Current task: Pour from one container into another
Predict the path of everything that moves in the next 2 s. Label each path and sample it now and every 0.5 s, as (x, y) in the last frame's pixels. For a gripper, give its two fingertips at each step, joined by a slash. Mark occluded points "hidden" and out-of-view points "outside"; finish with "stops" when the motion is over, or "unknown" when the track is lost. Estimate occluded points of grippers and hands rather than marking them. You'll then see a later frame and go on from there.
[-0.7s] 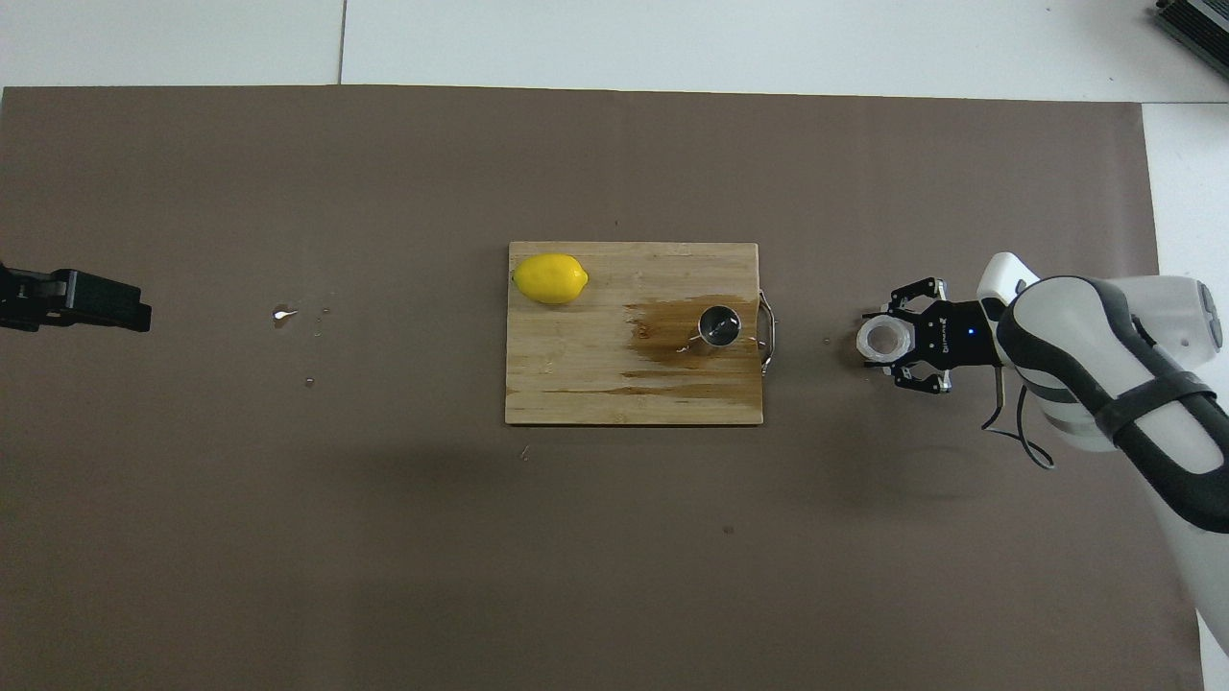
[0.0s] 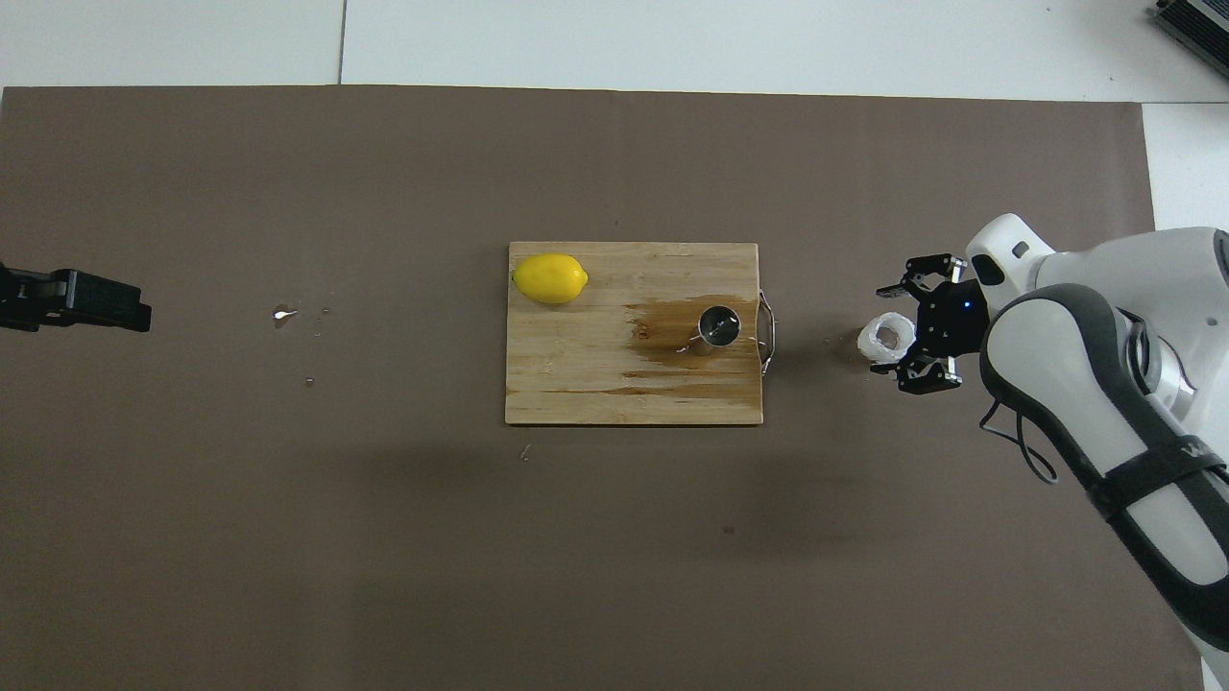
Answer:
robot's right gripper: (880, 296)/(875, 365) (887, 309)/(857, 368) (942, 329)/(879, 361) (1086, 343)/(990, 331) (1107, 339)/(1008, 324)

